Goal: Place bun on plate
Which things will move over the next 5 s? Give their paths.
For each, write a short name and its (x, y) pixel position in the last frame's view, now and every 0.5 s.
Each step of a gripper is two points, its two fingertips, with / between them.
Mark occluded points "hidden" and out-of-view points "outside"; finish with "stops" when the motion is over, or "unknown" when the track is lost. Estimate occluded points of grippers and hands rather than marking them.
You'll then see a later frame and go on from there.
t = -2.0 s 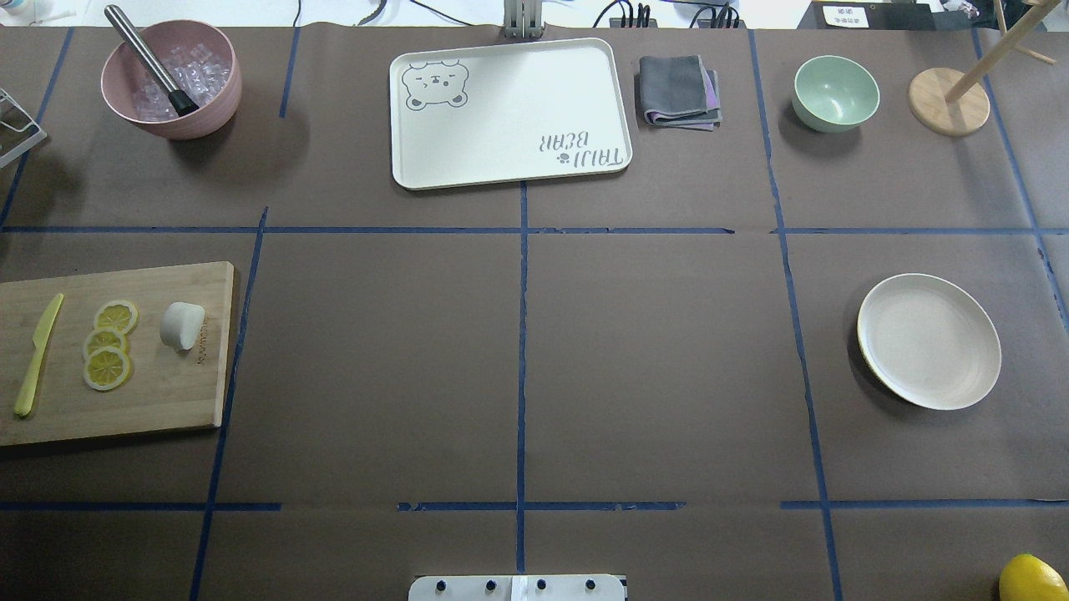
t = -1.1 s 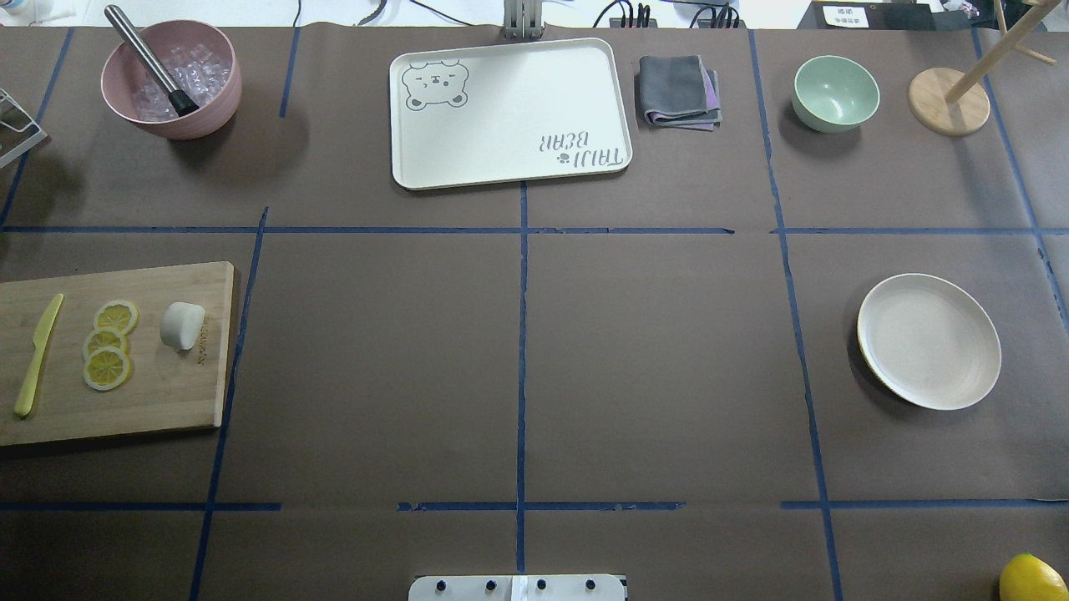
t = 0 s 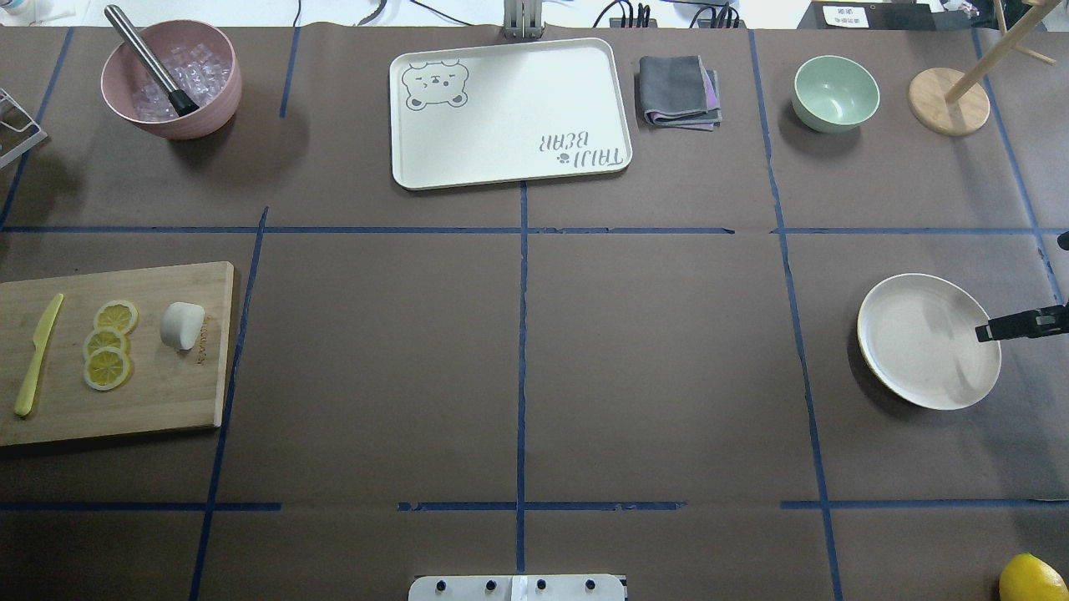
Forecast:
round cream plate: (929, 341) (929, 341) (921, 339) (896, 332) (837, 306) (660, 270) (557, 307) (531, 324) (526, 334) stops
robot's right gripper: (980, 333)/(1033, 327) (971, 344)/(1019, 338) (981, 342)/(990, 341) (977, 338)/(979, 338) (907, 297)/(910, 297) (733, 267)/(735, 268) (615, 309)/(618, 309) (589, 341)/(595, 342) (602, 323)/(652, 331) (750, 301)/(819, 290) (982, 298)/(1046, 274)

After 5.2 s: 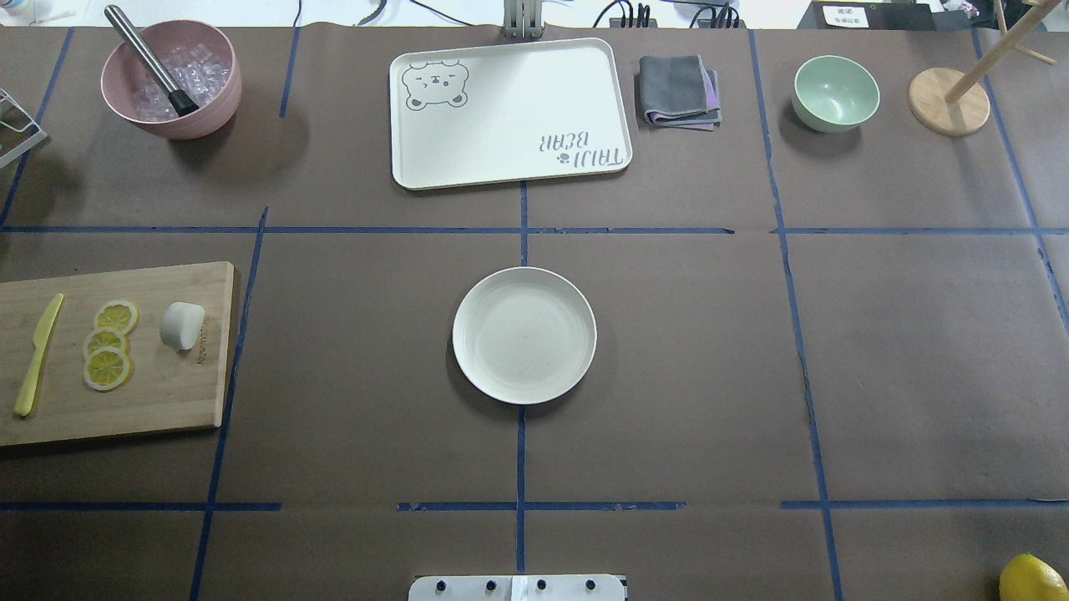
white bun: (182, 326) (182, 326) (182, 326) (182, 326) (182, 326) (182, 326) (182, 326) (190, 325) (224, 309) (321, 304) (449, 316)
robot's left gripper: outside outside outside outside (68, 272)/(128, 282) (149, 309)/(209, 321) (156, 321)/(214, 333) (182, 327)/(204, 332) (213, 314)/(225, 316) (310, 298)/(323, 298) (462, 318)/(475, 316)

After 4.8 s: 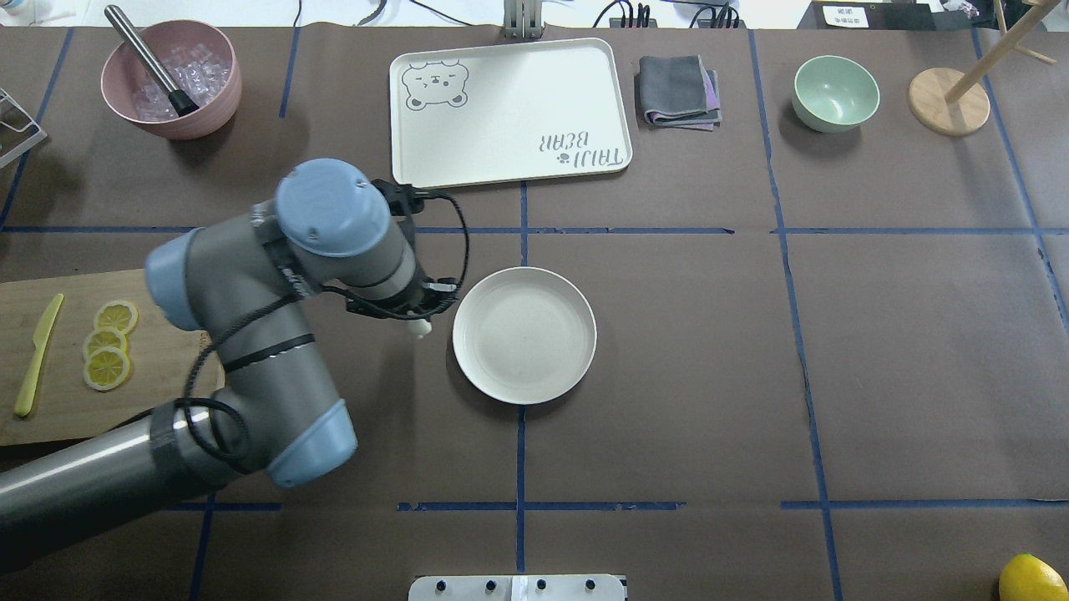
white bun: (414, 312) (509, 324) (521, 326) stops
robot's left gripper: (410, 313)/(424, 312) (510, 325)/(524, 322) (499, 330)/(548, 321) (436, 319)/(502, 318) (215, 295)/(282, 315) outside outside outside outside stops

